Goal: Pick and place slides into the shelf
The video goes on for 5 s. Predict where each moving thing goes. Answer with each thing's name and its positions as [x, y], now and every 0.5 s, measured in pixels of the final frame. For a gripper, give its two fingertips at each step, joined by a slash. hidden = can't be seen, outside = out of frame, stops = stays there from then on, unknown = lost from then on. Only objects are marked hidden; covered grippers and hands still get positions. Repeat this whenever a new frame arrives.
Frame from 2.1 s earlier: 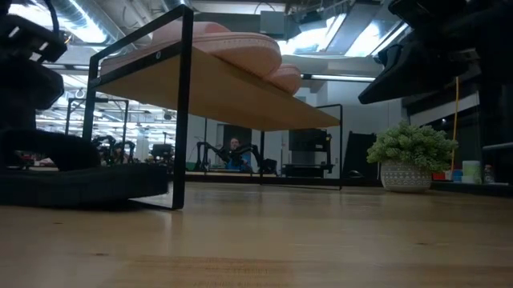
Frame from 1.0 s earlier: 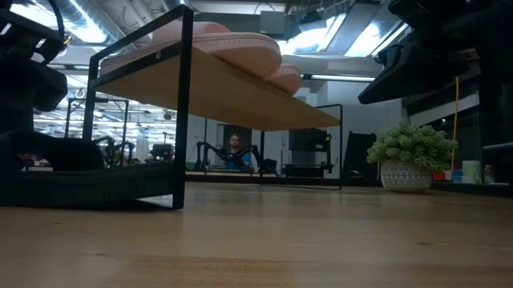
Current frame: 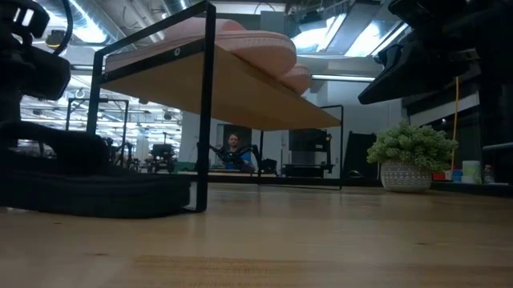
black slide sandal: [79, 178] hidden hidden hidden [252, 0] hidden [262, 14] [270, 28] [279, 57] [285, 83] [291, 89]
robot's left gripper: [9, 137]/[9, 136] outside outside outside outside outside outside [243, 2]/[243, 2] [254, 22]/[254, 22] [254, 50]/[254, 50] [265, 62]/[265, 62]
robot's right gripper: [354, 103]/[352, 103] [354, 103]/[352, 103] [353, 103]/[352, 102] [353, 102]/[352, 102] [338, 65]/[336, 65] [330, 12]/[328, 12] [344, 7]/[344, 8] [364, 35]/[364, 36] [363, 53]/[363, 53] stops

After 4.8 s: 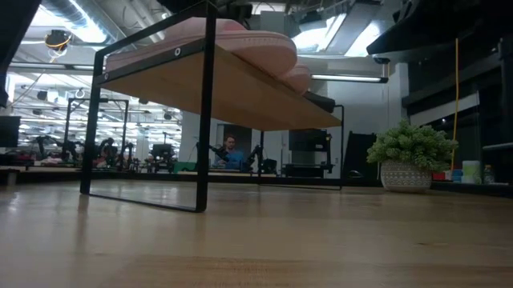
black slide sandal: [289, 89] [294, 89] [297, 88] [302, 93] [304, 99] [304, 103] stops
wooden shelf with black metal frame: [214, 102] [214, 102] [214, 102] [216, 102] [217, 103] [219, 104] [222, 105] stops
robot's left gripper: [260, 62]/[260, 62] [265, 64]/[265, 64] [268, 63]/[268, 63] [272, 77]/[272, 77] [268, 86]/[268, 86] [264, 96]/[265, 93] [264, 97]/[267, 93] [266, 98]/[271, 90] [271, 94]/[276, 87] [266, 69]/[269, 61] [246, 86]/[248, 81]

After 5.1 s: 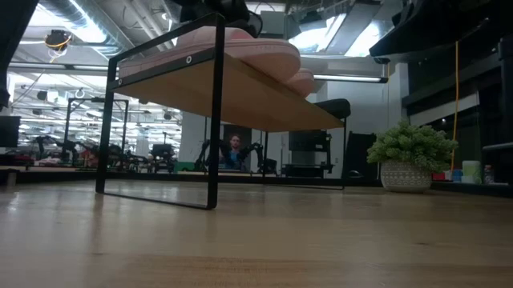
robot's left gripper: [246, 87]/[247, 84] [250, 92]/[250, 92] [249, 104]/[249, 104] [247, 111]/[247, 111] [253, 109]/[253, 109] [230, 92]/[230, 92] [175, 52]/[175, 52] [133, 23]/[133, 23] [46, 25]/[46, 25] outside outside
robot's right gripper: [365, 55]/[365, 55] [365, 55]/[365, 55] [366, 55]/[365, 55] [366, 55]/[364, 55] [366, 55]/[364, 55] [365, 55]/[365, 55] [364, 53]/[364, 54] [364, 52]/[364, 52] [365, 52]/[364, 53] [369, 49]/[367, 50] [366, 42]/[364, 43]

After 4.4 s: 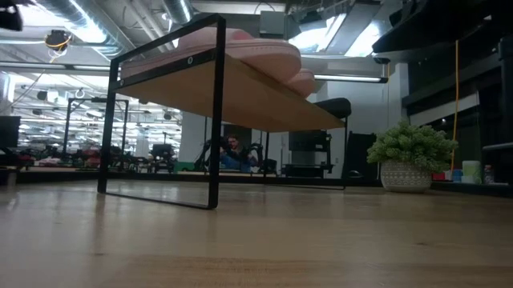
robot's right gripper: [369, 50]/[368, 51] [367, 43]/[365, 44] [366, 41]/[364, 42] [366, 41]/[364, 42] [369, 39]/[367, 41] stops

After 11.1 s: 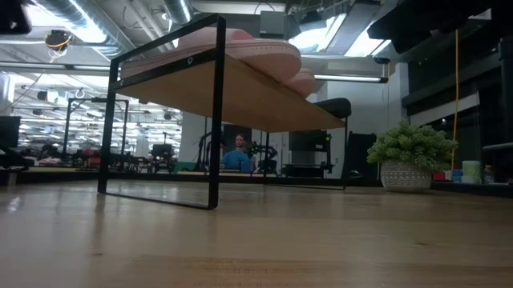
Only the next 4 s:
black slide sandal: hidden hidden hidden hidden hidden [245, 3] [257, 1] [273, 32] [283, 66]
robot's left gripper: outside outside outside outside outside outside outside [249, 4]/[249, 4] [257, 42]/[257, 42]
robot's right gripper: [364, 33]/[362, 36] [364, 33]/[362, 36] [368, 31]/[365, 34] [369, 30]/[366, 33] [364, 27]/[363, 28] [361, 27]/[361, 27] outside outside outside

